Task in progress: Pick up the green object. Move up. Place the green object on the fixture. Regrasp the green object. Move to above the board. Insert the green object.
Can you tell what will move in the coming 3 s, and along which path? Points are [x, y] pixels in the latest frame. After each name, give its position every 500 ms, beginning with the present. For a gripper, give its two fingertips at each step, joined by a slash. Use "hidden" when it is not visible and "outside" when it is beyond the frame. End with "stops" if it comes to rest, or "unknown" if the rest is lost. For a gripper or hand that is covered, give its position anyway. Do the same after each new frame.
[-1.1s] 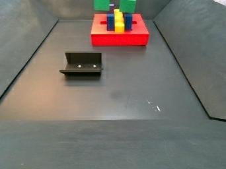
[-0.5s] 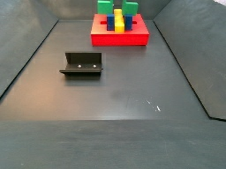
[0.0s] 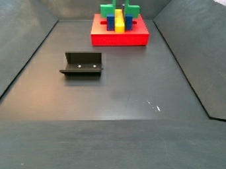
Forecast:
green arch-shaped block: [120, 7] [120, 9] [120, 9] [120, 10] [119, 11] [119, 12] [119, 13]
gripper: outside outside outside outside [115, 0]/[124, 0] [114, 3]/[122, 3] [114, 4]/[122, 4]

